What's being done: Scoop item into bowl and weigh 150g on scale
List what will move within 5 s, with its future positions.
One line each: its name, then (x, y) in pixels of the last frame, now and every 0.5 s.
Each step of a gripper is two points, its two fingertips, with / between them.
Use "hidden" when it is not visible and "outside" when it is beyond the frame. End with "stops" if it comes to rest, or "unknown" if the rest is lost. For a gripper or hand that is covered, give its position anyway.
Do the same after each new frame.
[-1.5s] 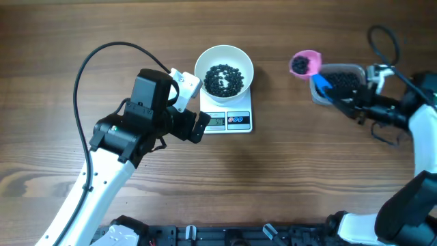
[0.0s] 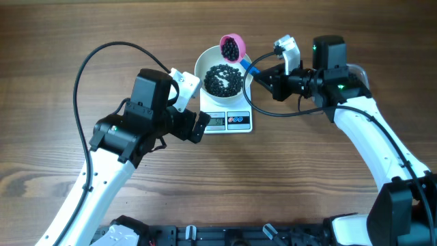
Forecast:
pink scoop with blue handle: (236, 52) (235, 54) (233, 55) (230, 53) (229, 51) (269, 60) (315, 71) (351, 81) (344, 84) (337, 87) (331, 87)
right gripper: (255, 74)/(254, 77) (256, 74)/(254, 77) (257, 73)/(255, 77) (257, 71)/(255, 75) (256, 68)/(254, 72) (286, 78)/(286, 81) (320, 90)/(322, 91) (346, 99)/(350, 99) (339, 101)/(344, 101) (334, 102)/(338, 102) (330, 104)/(333, 104)

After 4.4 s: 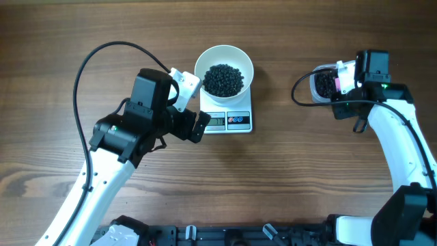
pink scoop with blue handle: (339, 87) (332, 87) (327, 87) (327, 85) (337, 81) (342, 71) (318, 54) (248, 50) (232, 57) (235, 56) (231, 59)
right gripper: (335, 102)/(339, 102) (331, 103)/(334, 104) (327, 105)/(330, 106) (327, 105)/(328, 108) (340, 103)/(340, 107) (346, 95)/(347, 100) (327, 82)/(329, 89) (264, 77)/(264, 82) (248, 84)/(246, 87) (253, 84)/(250, 86) (247, 85)/(245, 88)

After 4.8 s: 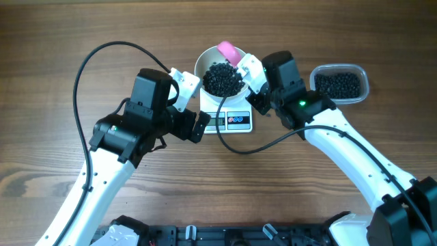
pink scoop with blue handle: (233, 57) (227, 62) (335, 49) (359, 70) (347, 81) (340, 86) (336, 86) (328, 84) stops
right gripper: (251, 84)/(248, 87) (242, 87)/(240, 90) (332, 81)/(334, 82) (354, 95)/(358, 95) (344, 101)/(348, 101) (339, 103)/(343, 103) (337, 103)/(341, 103) (332, 103)/(335, 104) (326, 104)/(328, 105) (328, 106)/(329, 109) (330, 109)/(330, 112)

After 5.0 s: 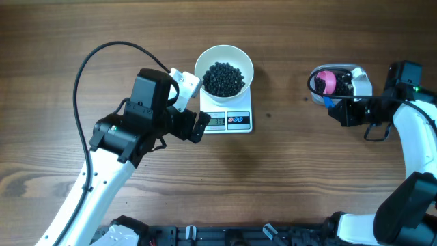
pink scoop with blue handle: (326, 86) (331, 86) (340, 83) (326, 62) (259, 50) (230, 55) (229, 57) (230, 40) (354, 57) (350, 81) (341, 87)
right gripper: (330, 109)/(330, 112) (336, 109)/(337, 113) (344, 107)/(346, 112) (331, 91)/(334, 96) (270, 77)/(270, 81) (247, 82)/(245, 85) (248, 84)/(245, 87) (241, 70)/(239, 73) (347, 86)/(351, 87) (350, 101)/(351, 105) (344, 103)/(344, 109)

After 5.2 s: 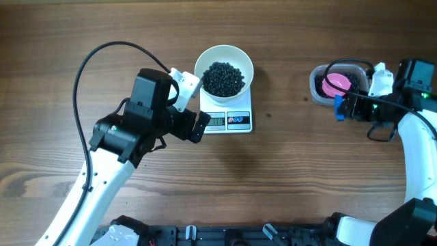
pink scoop with blue handle: (337, 90) (337, 90) (337, 90) (337, 90) (337, 90) (337, 90) (337, 90) (348, 80) (364, 76) (358, 87) (340, 83)
right gripper: (342, 104)/(341, 111) (338, 102)/(338, 112) (338, 104)/(343, 119) (339, 104)/(343, 119) (338, 104)/(343, 119) (338, 106)/(342, 119) (336, 105)/(340, 115) (345, 98)/(349, 107) (358, 96)/(361, 105) (355, 106)/(358, 112) (344, 101)/(345, 105)

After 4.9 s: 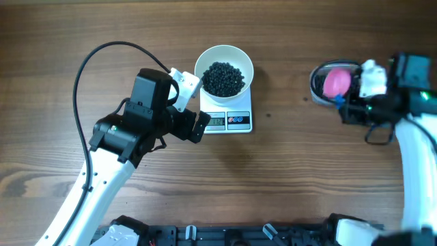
pink scoop with blue handle: (337, 86) (350, 68) (351, 75) (348, 76) (342, 78) (333, 82) (331, 83) (329, 84) stops
right gripper: (341, 105)/(343, 109) (353, 87)/(356, 90) (354, 92)/(358, 92) (349, 93)/(353, 94) (342, 95)/(346, 96) (335, 97)/(339, 97) (333, 98)/(337, 98) (332, 99)/(336, 98) (333, 102)/(336, 101) (335, 106)/(338, 105) (338, 105)/(341, 107)

